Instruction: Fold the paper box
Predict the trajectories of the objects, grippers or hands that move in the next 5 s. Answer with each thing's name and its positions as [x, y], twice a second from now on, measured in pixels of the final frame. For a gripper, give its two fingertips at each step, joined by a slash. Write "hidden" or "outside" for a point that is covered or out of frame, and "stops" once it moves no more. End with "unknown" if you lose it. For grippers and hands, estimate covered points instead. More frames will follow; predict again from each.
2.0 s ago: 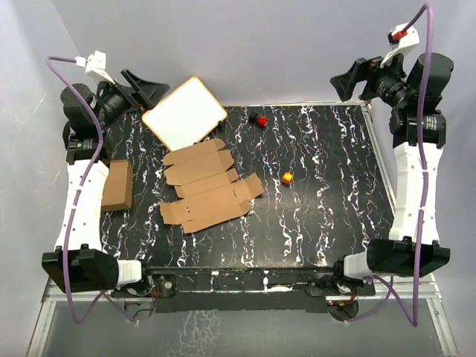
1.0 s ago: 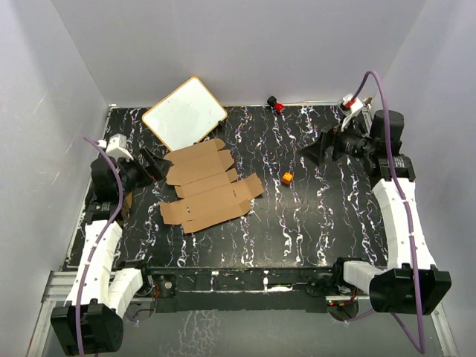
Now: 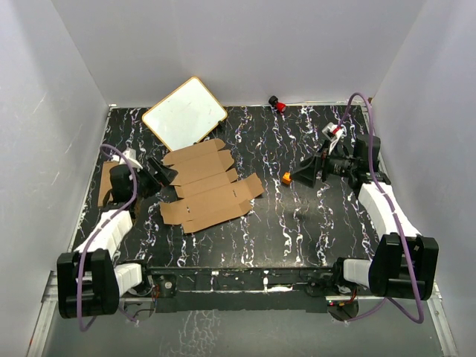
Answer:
brown cardboard box blank: [207, 187] [207, 187] [207, 188] [211, 188] [220, 185] [228, 182] [234, 177] [239, 173] [244, 170] [247, 179] [249, 178]
robot's left gripper: [160, 182]/[176, 171] [163, 184]/[177, 172] [174, 176]/[177, 173] [180, 171]/[180, 171] [190, 165]/[190, 165] [199, 165]/[199, 165] [204, 164]/[204, 164] [208, 161]/[208, 162] [214, 163]/[214, 163] [209, 150]/[220, 164] [210, 156]/[219, 171]
robot's right gripper: [290, 175]/[299, 164] [290, 178]/[299, 167] [290, 179]/[298, 167] [290, 180]/[299, 168] [290, 183]/[297, 172] [289, 185]/[299, 174] [287, 185]/[297, 174] [287, 185]/[296, 172] [286, 182]/[286, 181] [292, 183]/[292, 182] [291, 185]/[291, 184]

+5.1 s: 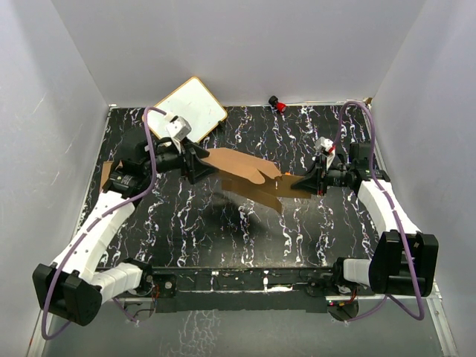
brown cardboard box blank: [250, 178] [249, 174] [250, 170] [251, 166] [246, 170] [243, 174] [239, 178] [238, 180] [238, 180] [237, 181] [233, 183]
robot's left gripper: [210, 154]/[219, 168] [212, 127]/[220, 134] [198, 120]/[209, 122] [199, 129]/[207, 133] [207, 136]/[211, 137] [215, 142]/[215, 143] [218, 148]/[217, 149] [215, 150]/[213, 152] [216, 153]/[216, 153] [210, 148]/[210, 148] [202, 168]/[203, 169]
robot's right gripper: [291, 185]/[291, 184] [286, 186]/[286, 185] [287, 185]/[287, 184] [288, 183]/[288, 183] [284, 189]/[285, 188] [282, 193]/[282, 192] [281, 194]/[281, 193] [281, 194]/[281, 194] [282, 194]/[282, 194] [287, 188]/[287, 185] [300, 170]/[305, 157]

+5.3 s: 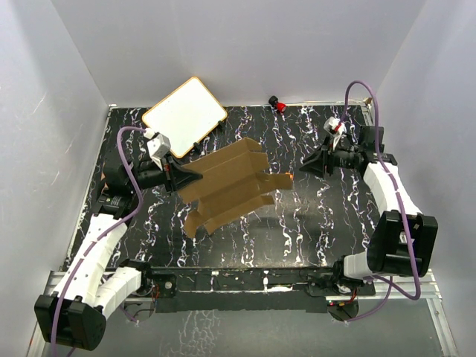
brown cardboard box blank: [230, 185] [233, 185] [233, 187] [232, 188] [236, 193] [237, 194] stops
robot's left gripper: [203, 174]/[203, 175] [205, 173]/[206, 174] [206, 171]/[206, 171] [206, 170]/[207, 171] [207, 175]/[207, 176] [207, 177]/[207, 178] [208, 178]/[208, 178] [209, 176]/[209, 177] [209, 173]/[209, 174] stops
robot's right gripper: [299, 167]/[302, 161] [279, 178]/[280, 171] [276, 191]/[276, 180] [277, 191]/[278, 178] [288, 168]/[289, 159] [274, 181]/[272, 168] [269, 190]/[265, 176] [267, 192]/[264, 181] [265, 188]/[264, 183] stops

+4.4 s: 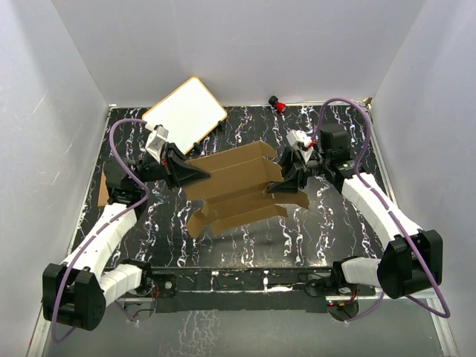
brown cardboard box blank: [239, 188] [241, 193] [234, 185] [234, 178] [235, 170] [236, 162] [238, 162] stops
robot's left gripper: [211, 173]/[211, 174] [212, 172]/[212, 173] [208, 173]/[209, 174] [207, 166]/[208, 167] [207, 155]/[208, 156] [208, 151]/[208, 152] [209, 155]/[209, 156] [210, 159]/[210, 160] [212, 159]/[212, 160] [212, 156]/[212, 157] [208, 147]/[209, 147]
robot's right gripper: [265, 190]/[263, 182] [264, 186]/[264, 185] [302, 164]/[308, 152] [295, 175]/[300, 170] [289, 185]/[292, 178] [284, 186]/[287, 178] [284, 186]/[286, 177] [287, 188]/[289, 177] [283, 191]/[283, 186] [283, 191]/[283, 190] [281, 190]/[282, 183]

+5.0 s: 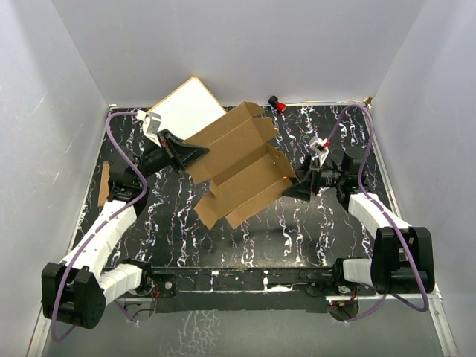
brown cardboard box blank: [238, 165] [237, 144] [235, 130] [234, 130] [233, 135] [235, 154] [237, 173] [236, 181] [235, 184] stops
robot's left gripper: [208, 147]/[209, 148] [199, 136]/[199, 137] [195, 128]/[195, 128] [193, 129]/[193, 130] [194, 135]/[194, 135] [197, 159]/[197, 158] [206, 178]/[206, 178] [209, 185]/[209, 185] [208, 186]/[209, 186] stops
robot's right gripper: [281, 191]/[282, 182] [287, 182]/[292, 175] [276, 171]/[278, 166] [275, 159]/[276, 157] [276, 157]/[276, 157] [277, 165]/[278, 165] [274, 183]/[275, 183] [268, 187]/[270, 188] [261, 189]/[267, 190] stops

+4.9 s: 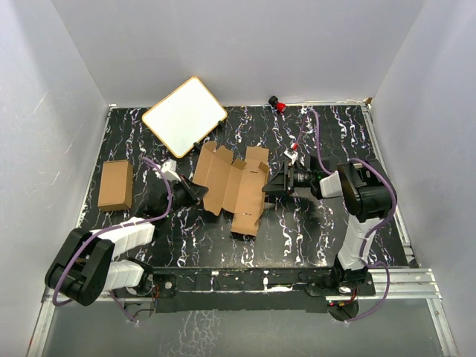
robot's left gripper: [207, 188]/[208, 188] [207, 188]/[208, 188] [207, 189]/[208, 188] [208, 188]/[208, 188] [211, 187]/[212, 187] [218, 182]/[219, 182] [220, 182]/[220, 182] [215, 187]/[215, 187] [214, 185]/[214, 184] stops
robot's right gripper: [262, 188]/[265, 192] [263, 190]/[264, 193] [260, 191]/[260, 192] [260, 196]/[260, 196] [259, 195]/[262, 196] [259, 194]/[262, 196] [258, 194]/[261, 195] [259, 193]/[260, 194] [254, 194]/[256, 193] [249, 191]/[251, 190] [247, 190]/[249, 189]

